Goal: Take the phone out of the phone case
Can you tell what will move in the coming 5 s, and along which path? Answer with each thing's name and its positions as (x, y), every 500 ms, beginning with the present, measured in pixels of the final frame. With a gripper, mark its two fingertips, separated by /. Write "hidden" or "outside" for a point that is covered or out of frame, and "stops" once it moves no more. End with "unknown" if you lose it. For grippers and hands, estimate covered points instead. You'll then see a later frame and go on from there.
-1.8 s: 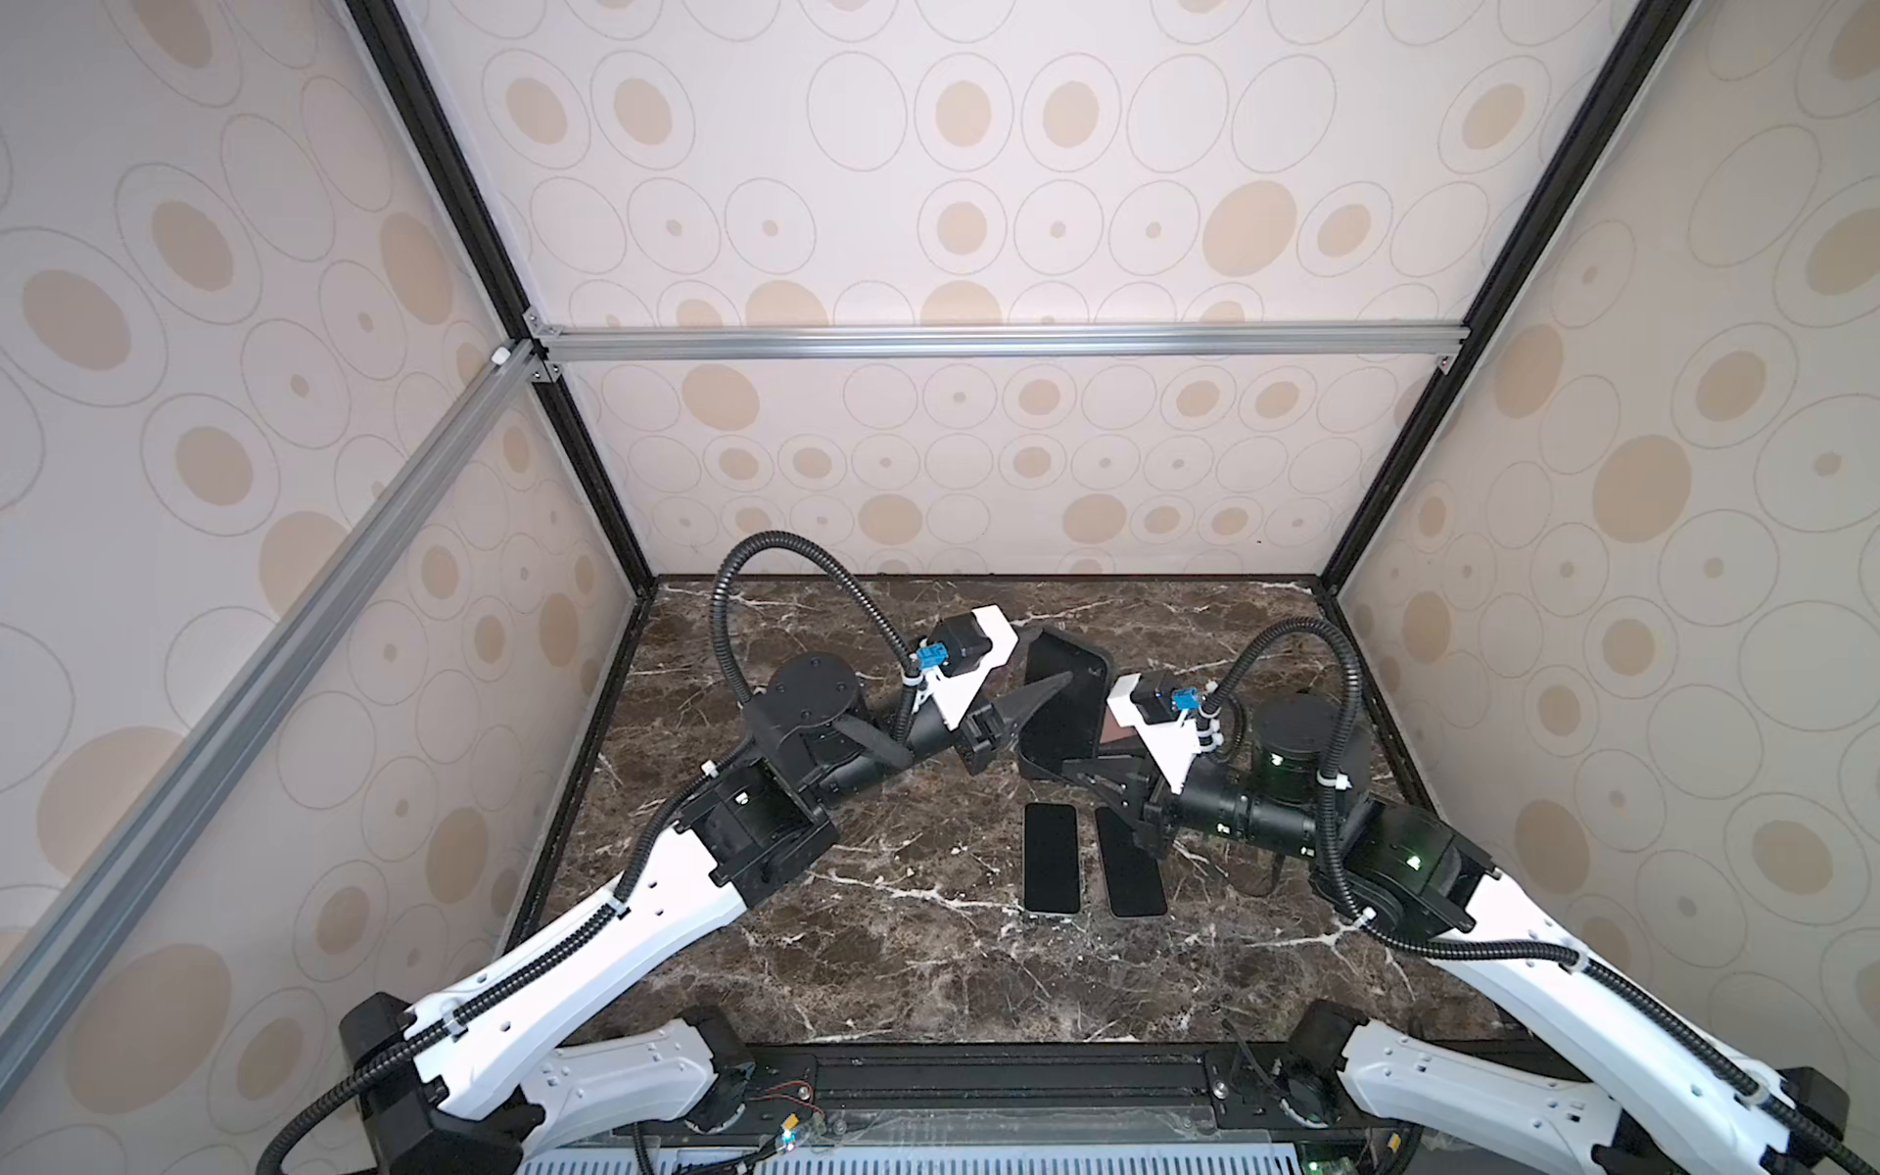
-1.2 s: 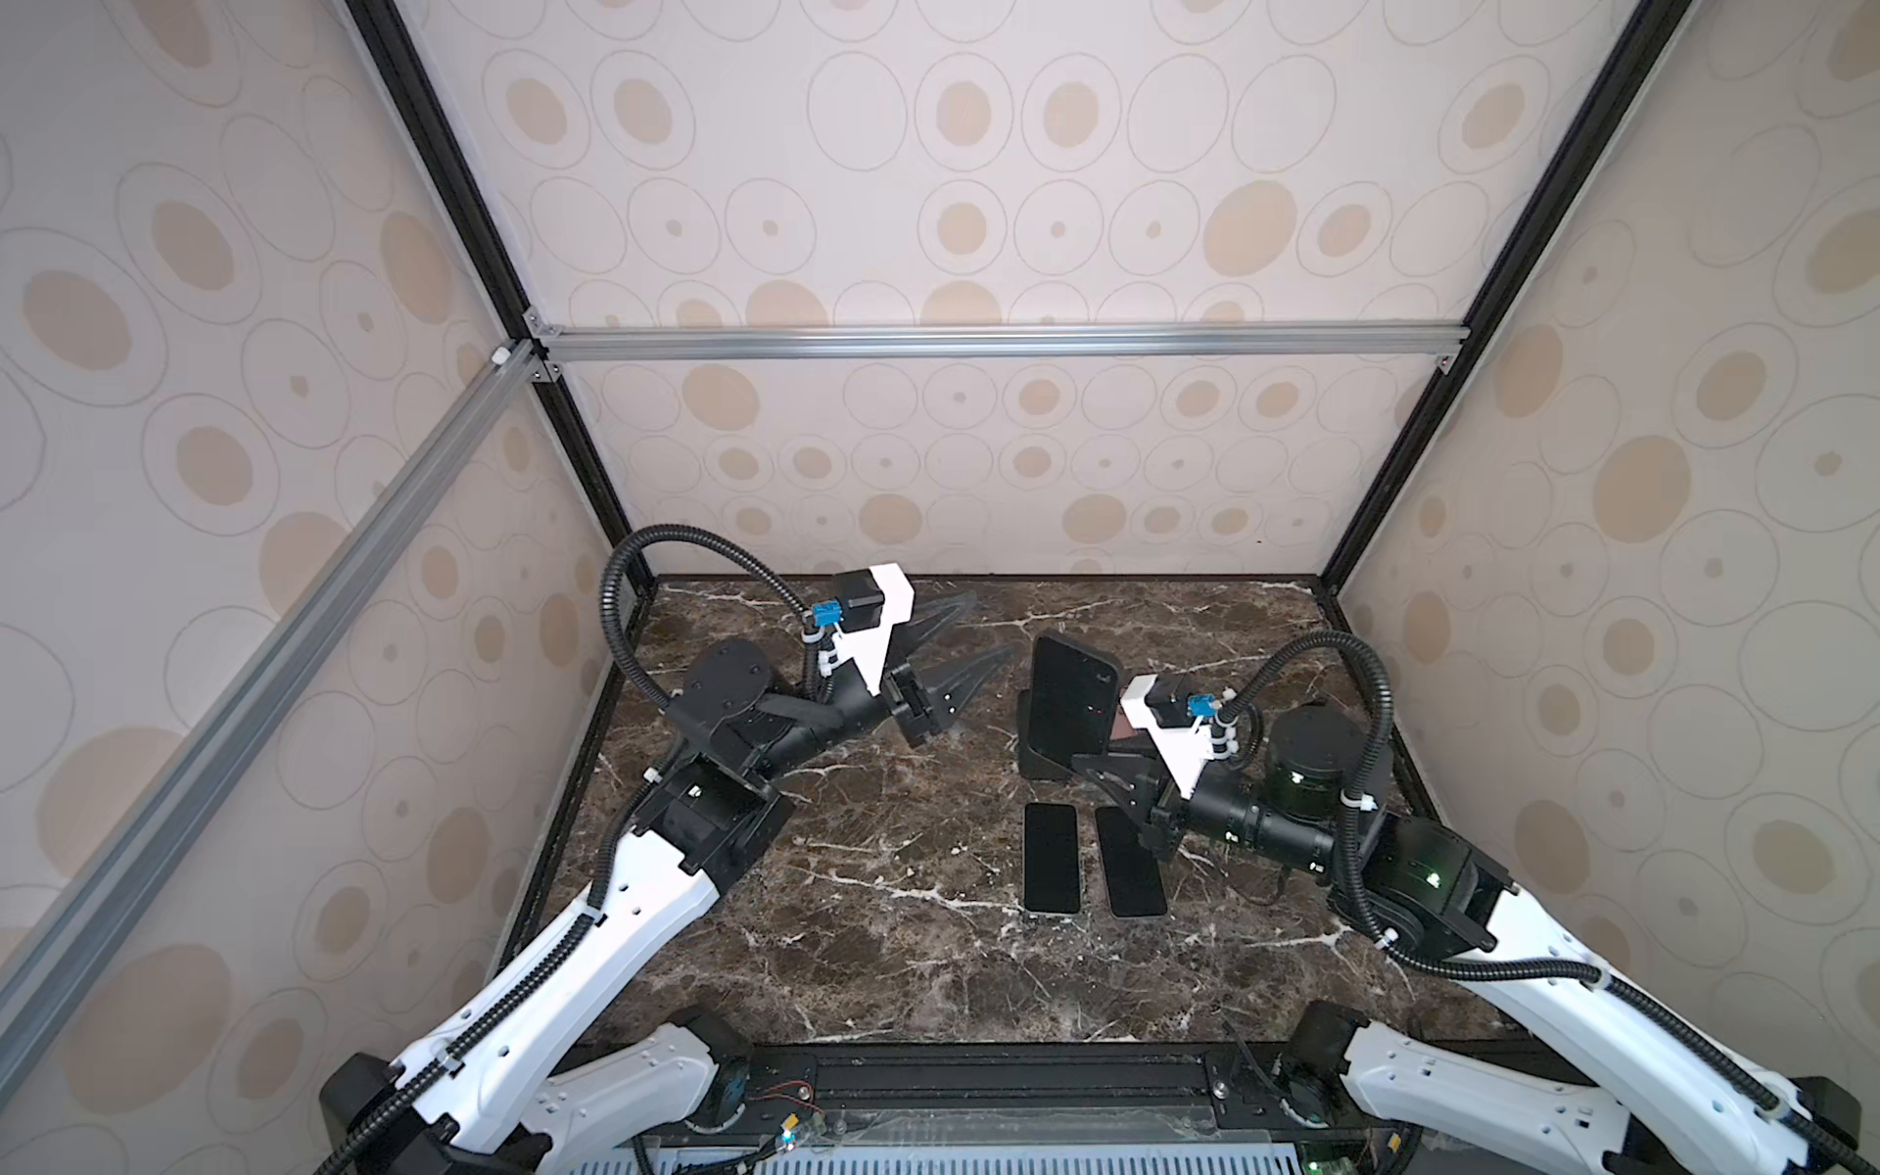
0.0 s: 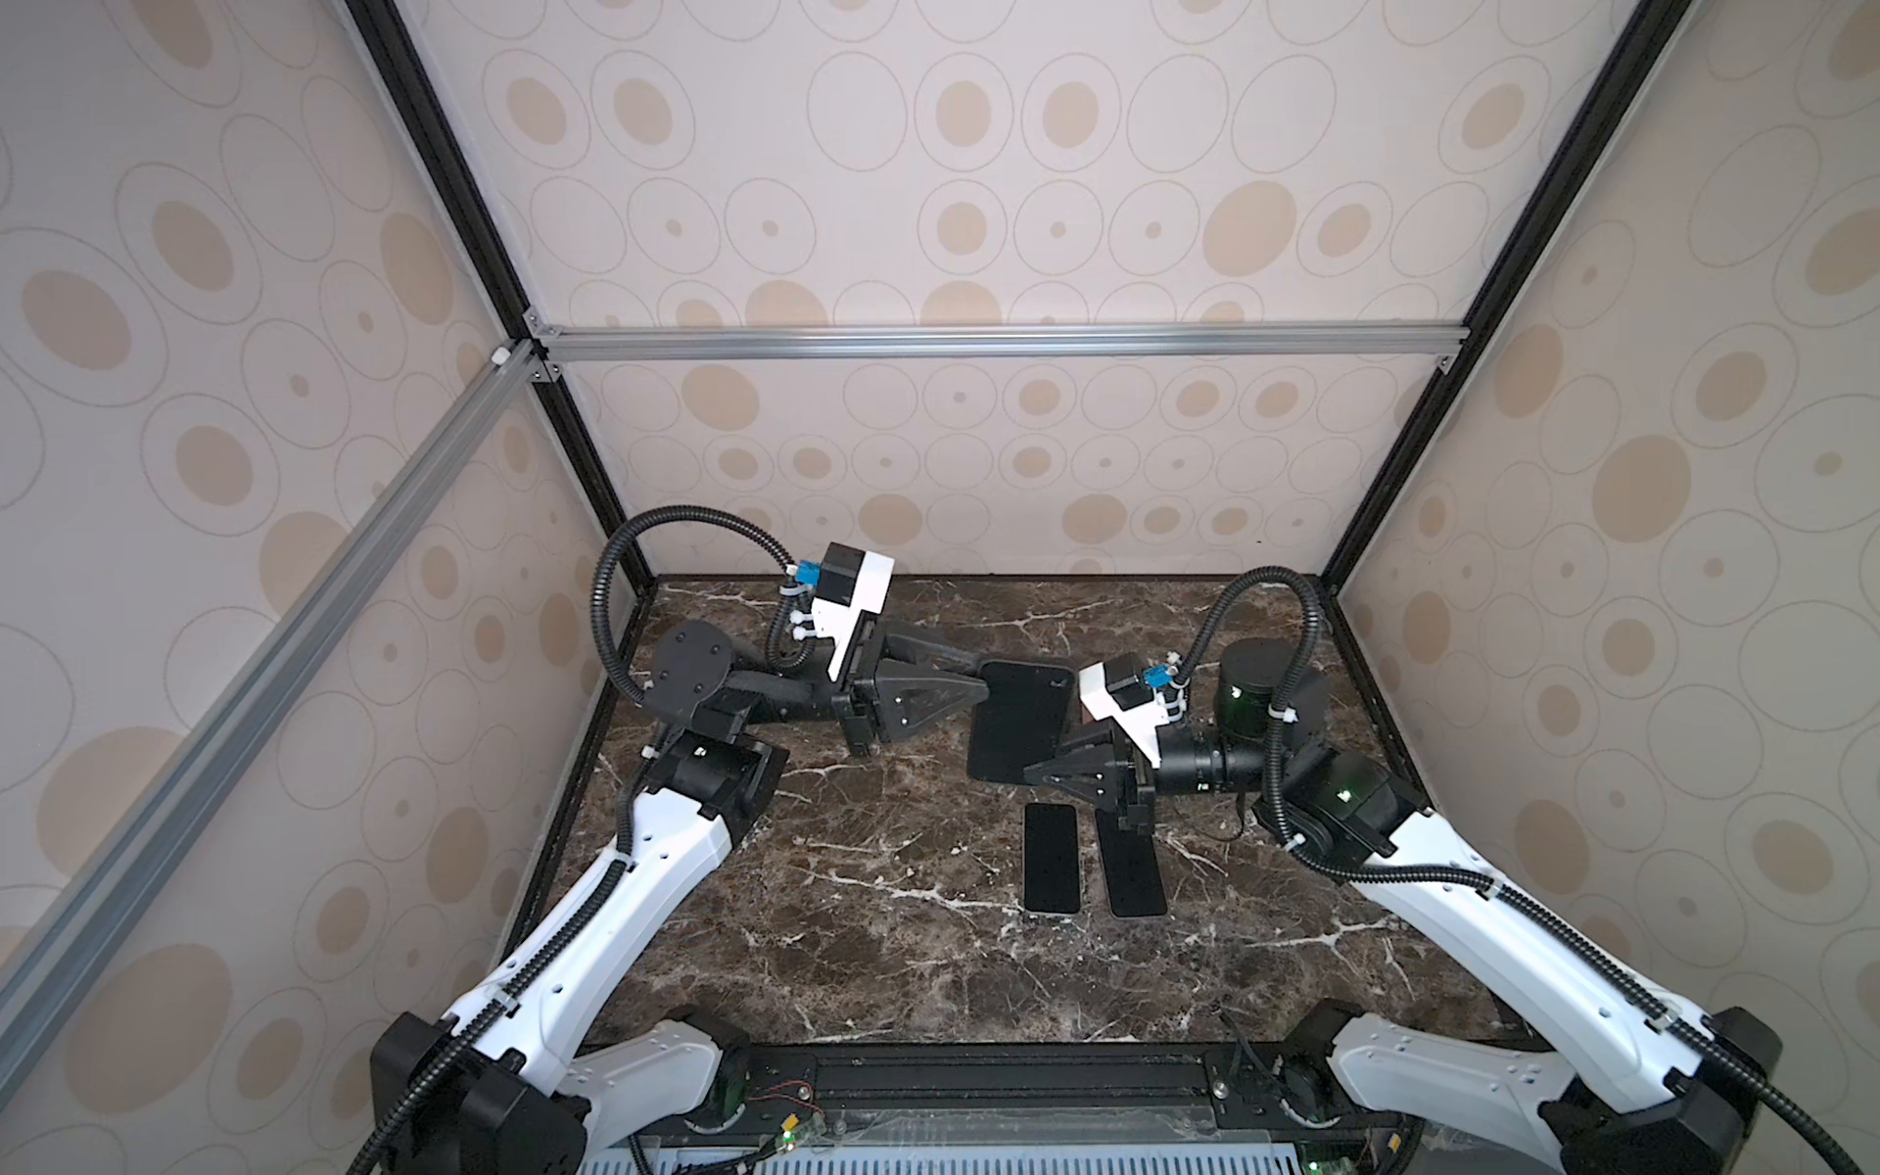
blue-edged black smartphone: (1016, 726) (1014, 734) (1028, 718) (1043, 703) (1045, 693) stops
black phone case: (1016, 726) (1014, 734) (1028, 718) (1043, 703) (1045, 693) stops
left gripper: (990, 693)/(984, 661) (990, 696)/(978, 670) (975, 674)/(957, 638) (961, 652)/(937, 606) (967, 670)/(937, 623) (1000, 687)/(969, 656) (1021, 683)/(996, 662) (1020, 672)/(996, 654) stops
right gripper: (1019, 773)/(1034, 764) (1016, 775)/(1031, 764) (1031, 756)/(1044, 745) (1046, 736)/(1058, 727) (1048, 732)/(1060, 721) (1042, 736)/(1056, 726) stops

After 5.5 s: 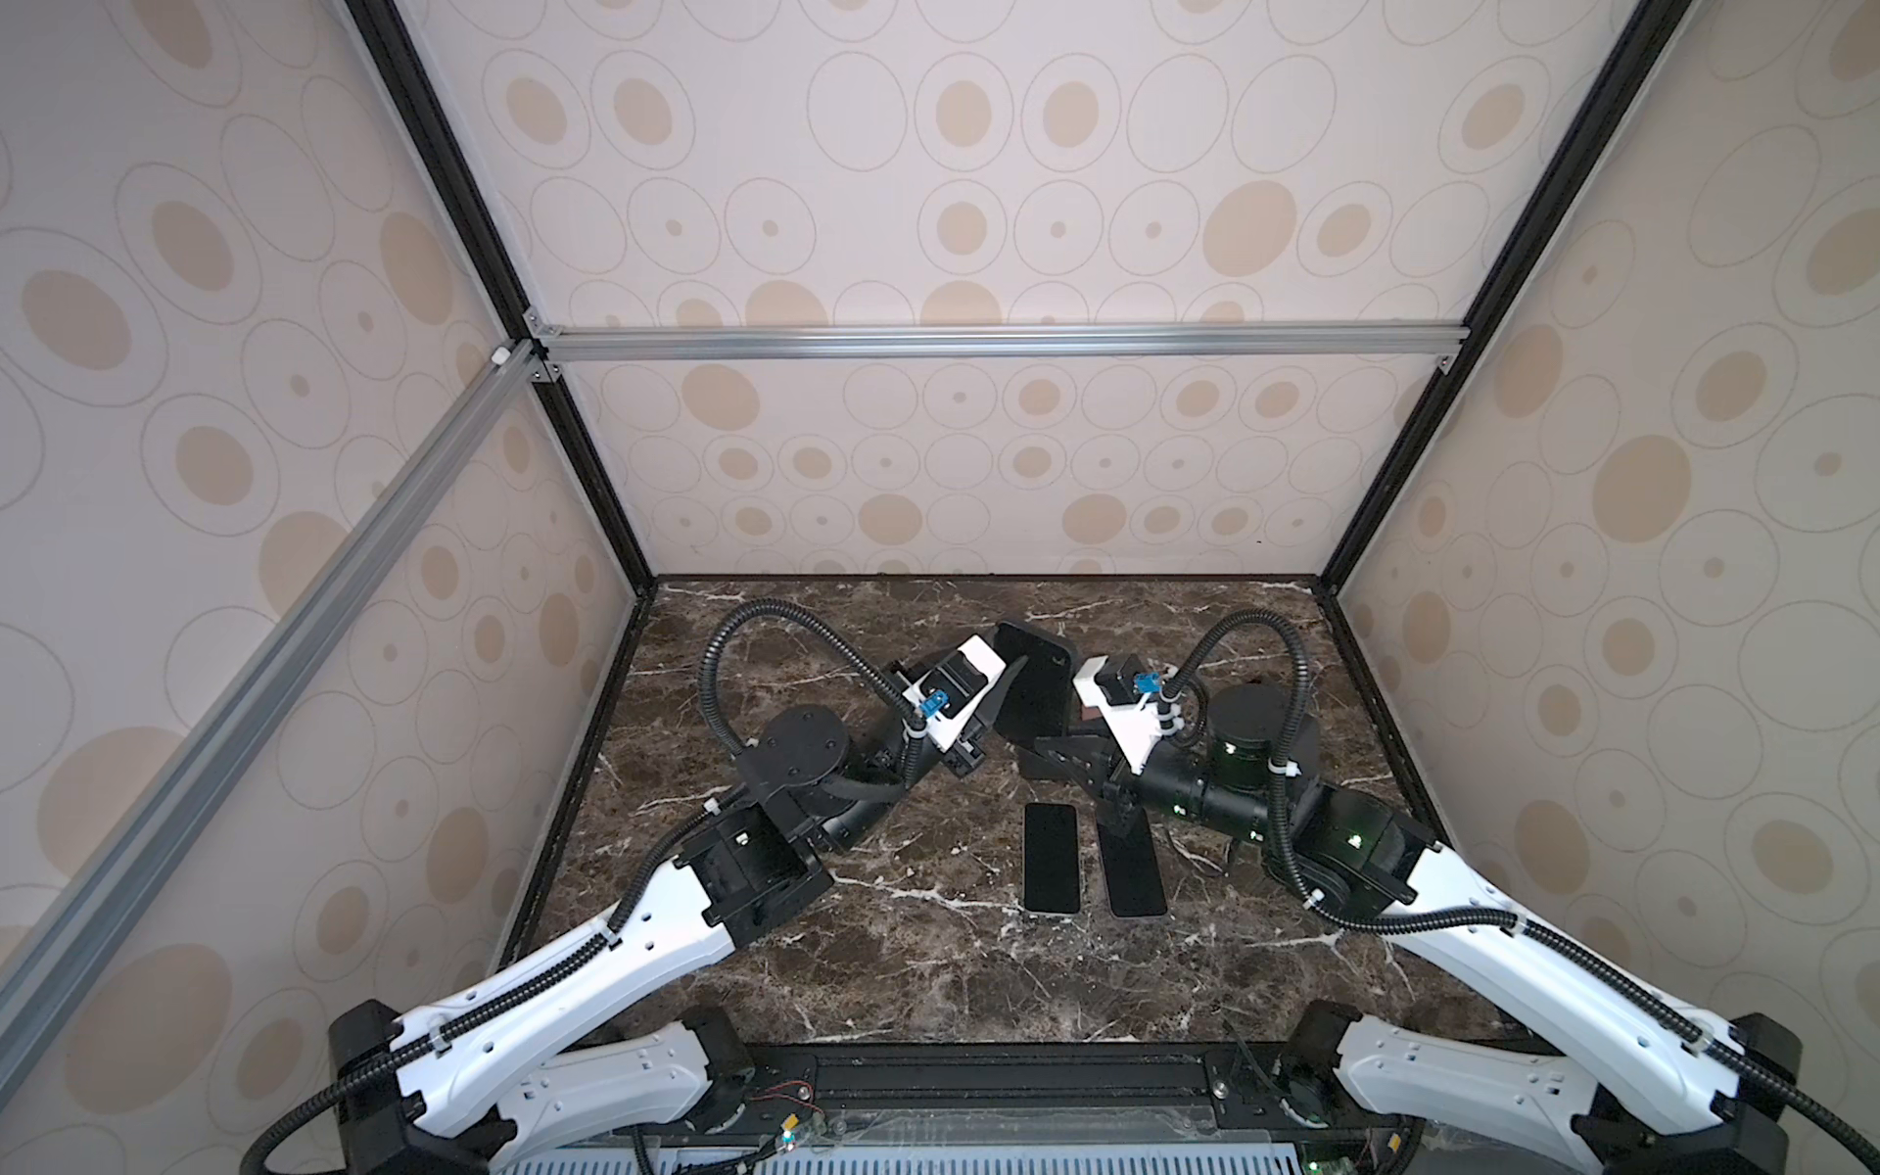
blue-edged black smartphone: (1031, 687) (1034, 692) (1038, 697) (1041, 703) (1045, 709) (1050, 718) (1052, 730) (1039, 751) (1028, 761) stops
black phone case: (1031, 687) (1034, 692) (1038, 698) (1041, 705) (1045, 711) (1050, 721) (1052, 732) (1039, 752) (1028, 761) stops
left gripper: (1028, 658)/(1010, 649) (1030, 660)/(1010, 651) (1031, 662)/(1011, 653) (1031, 668)/(1012, 655) (1031, 674)/(1013, 657) (1033, 682)/(1018, 663) (1038, 702)/(1025, 679) (1045, 746)/(1038, 710) (1047, 769)/(1044, 725) stops
right gripper: (1031, 746)/(1046, 734) (1033, 751)/(1047, 739) (1035, 756)/(1050, 744) (1040, 759)/(1054, 747) (1044, 763)/(1059, 751) (1050, 771)/(1065, 759) (1049, 781)/(1063, 769) (1034, 794)/(1045, 780) stops

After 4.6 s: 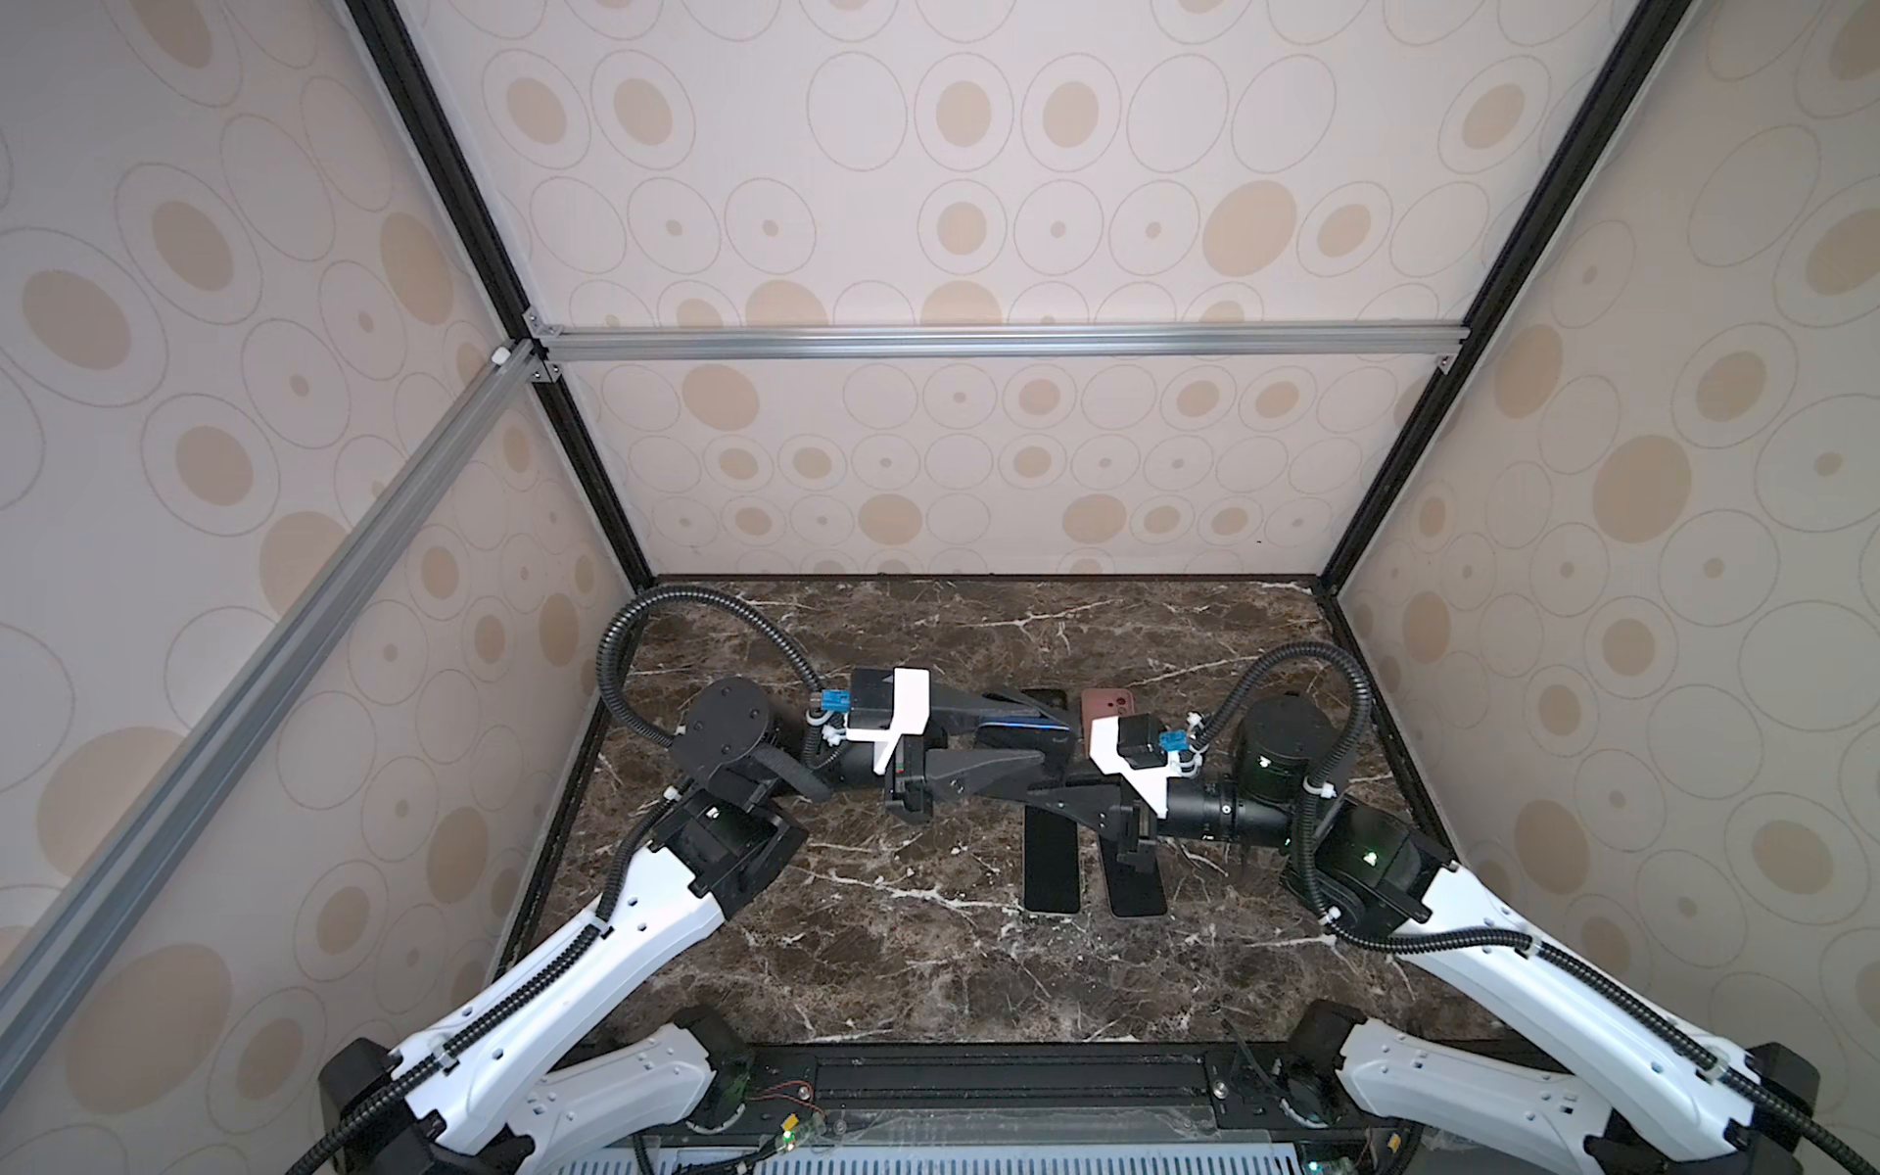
blue-edged black smartphone: (1019, 752) (1023, 757) (1017, 763) (1016, 753) (998, 742) (1011, 755) (1016, 755) (1016, 758) (1016, 766) (1003, 794) (986, 807)
black phone case: (1019, 752) (1023, 757) (1017, 760) (1016, 750) (998, 738) (1014, 746) (1022, 746) (1028, 743) (1047, 727) (1076, 741) (1096, 766)
left gripper: (1043, 761)/(1040, 714) (1050, 767)/(1045, 721) (1052, 774)/(1052, 731) (1049, 764)/(1049, 724) (1036, 747)/(1035, 721) (1047, 770)/(1043, 749) (1054, 770)/(1048, 752) (1057, 770)/(1051, 752) (1055, 781)/(1052, 763) (1029, 797)/(1025, 779) (995, 803)/(990, 785)
right gripper: (1016, 793)/(1028, 778) (1032, 794)/(1044, 775) (1058, 795)/(1070, 766) (1066, 786)/(1079, 755) (1090, 759)/(1111, 713) (1030, 748)/(1035, 705) (1023, 741)/(1020, 708) (1022, 732)/(1022, 711) (1052, 707)/(1058, 692) (1087, 719)/(1093, 704) (1107, 747)/(1112, 732)

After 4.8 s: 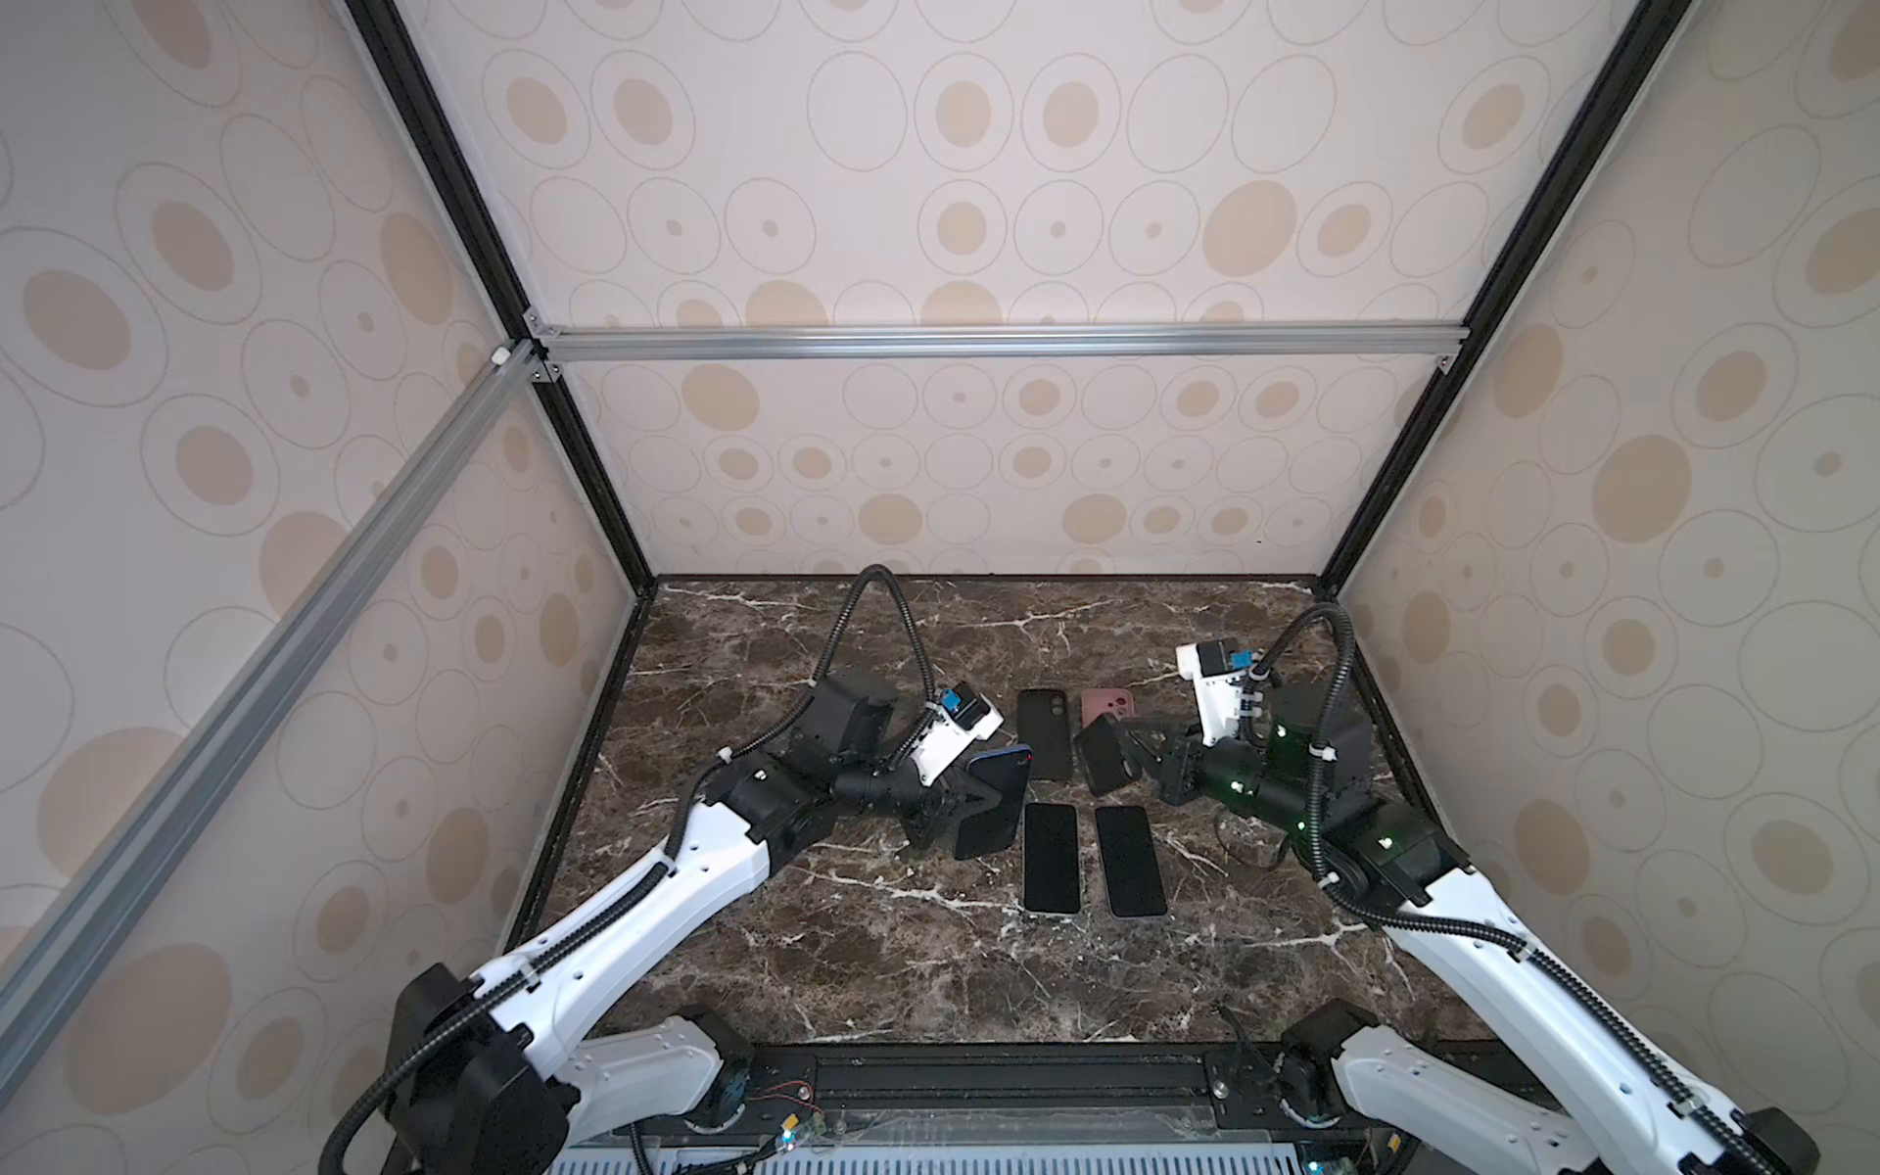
blue-edged black smartphone: (993, 802) (972, 817) (962, 824) (962, 834) stops
black phone case: (1108, 755) (1074, 789) (1046, 800) (1033, 803) (1024, 810) (1019, 814) (1019, 814) (1031, 805) (1061, 746) (1049, 775) (1036, 780)
left gripper: (1002, 799)/(996, 781) (981, 809)/(977, 792) (971, 815)/(968, 798) (969, 824)/(968, 806) (971, 828)/(971, 811) (963, 832)/(964, 814) (946, 838)/(951, 820) (925, 808)/(931, 793) (967, 723)/(975, 705) (1002, 778)/(1002, 752) (1016, 776)/(1009, 754)
right gripper: (1116, 734)/(1122, 720) (1087, 772)/(1091, 755) (1061, 780)/(1066, 764) (1046, 779)/(1052, 764) (1039, 785)/(1045, 770) (1037, 787)/(1043, 773) (1037, 787)/(1043, 773) (1040, 781)/(1046, 767) (1069, 714)/(1072, 699) (1054, 728)/(1057, 717) (1054, 731)/(1057, 719)

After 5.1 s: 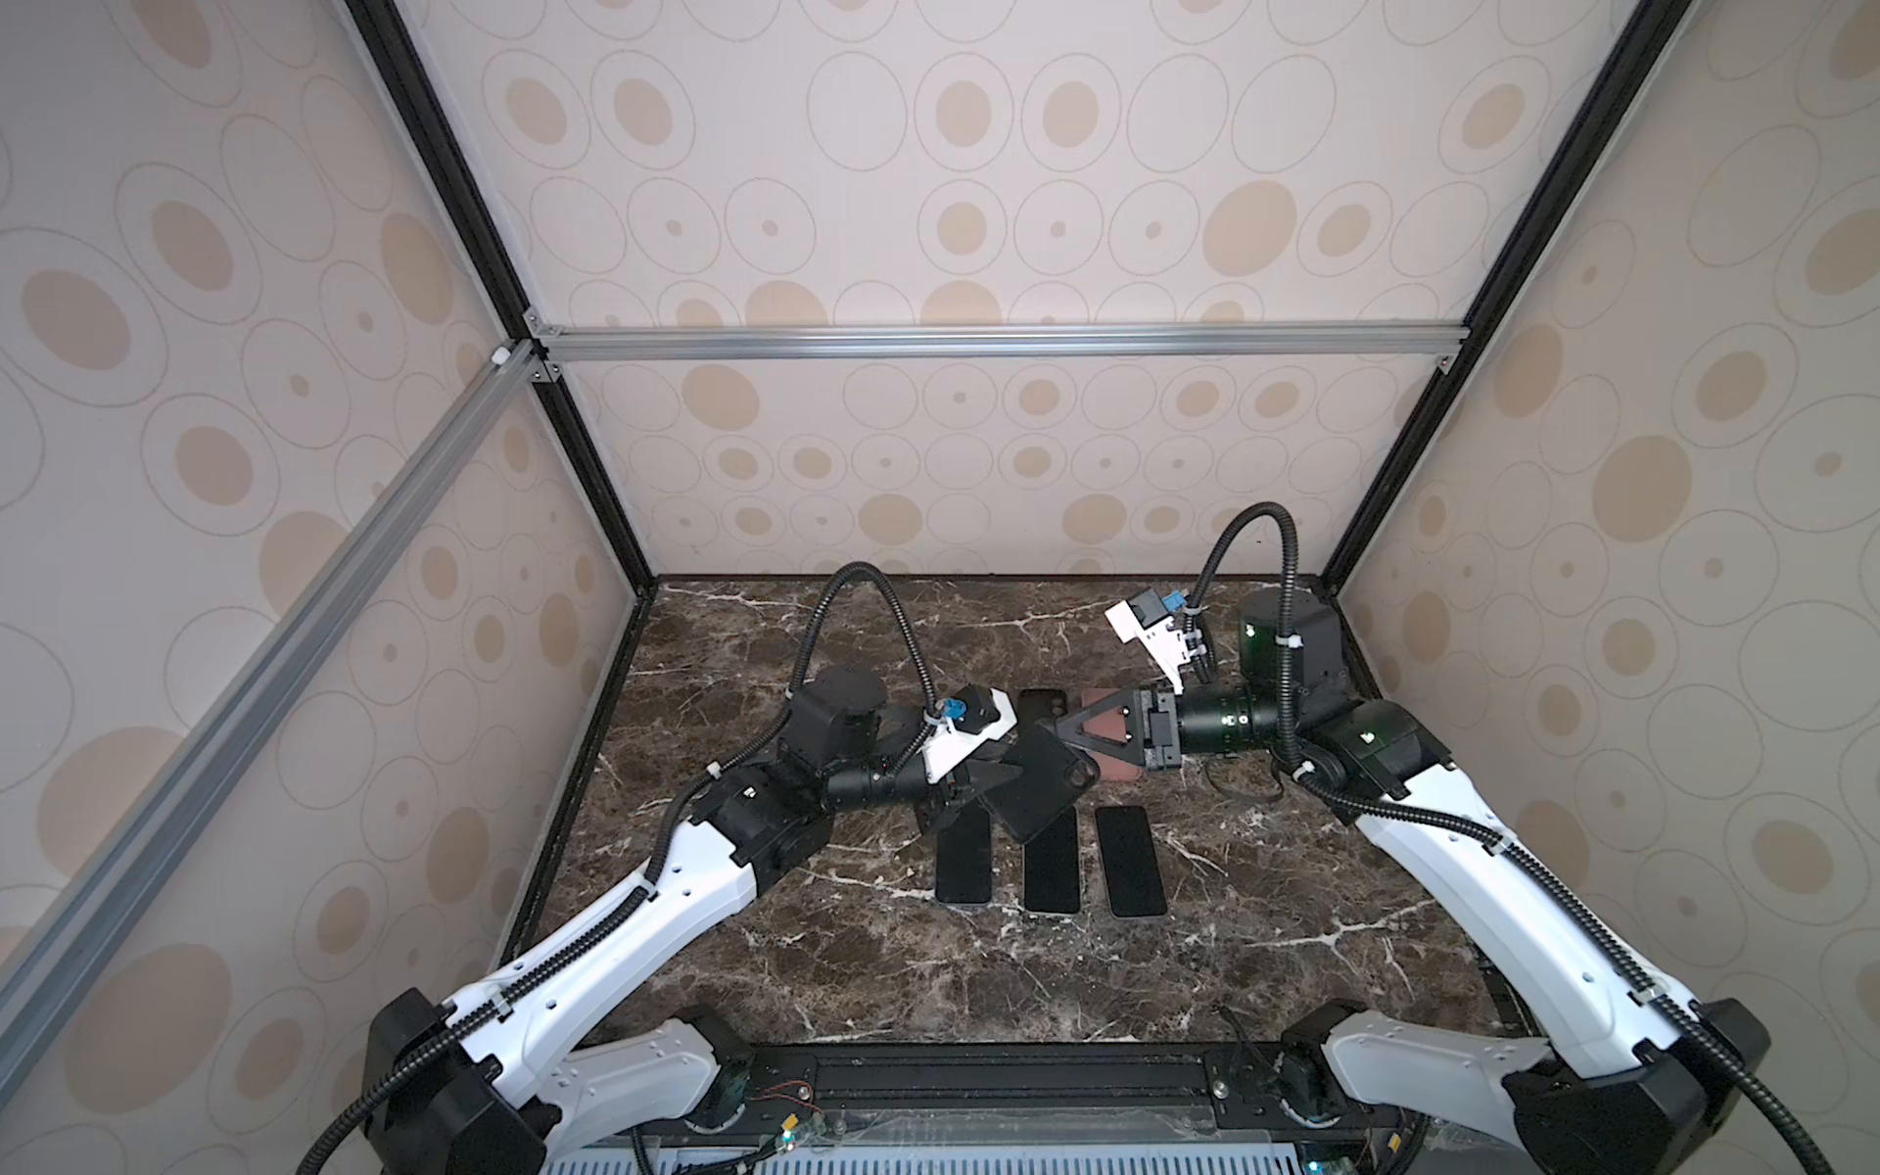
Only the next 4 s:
black phone case: (1034, 781) (1028, 778) (972, 734) (978, 702) (973, 712) (968, 722) stops
left gripper: (1019, 775)/(1010, 755) (1007, 770)/(1002, 755) (952, 743)/(955, 728) (958, 711)/(958, 693) (945, 705)/(946, 683) (932, 699)/(934, 674) (920, 693)/(922, 664) (819, 831)/(822, 799) (790, 781)/(790, 752)
right gripper: (1054, 731)/(1057, 720) (1054, 737)/(1057, 717) (1081, 731)/(1081, 711) (1072, 723)/(1072, 699) (1069, 721)/(1069, 696) (1066, 719)/(1066, 693) (1063, 717)/(1063, 690) (1190, 781)/(1193, 752) (1181, 775)/(1184, 749)

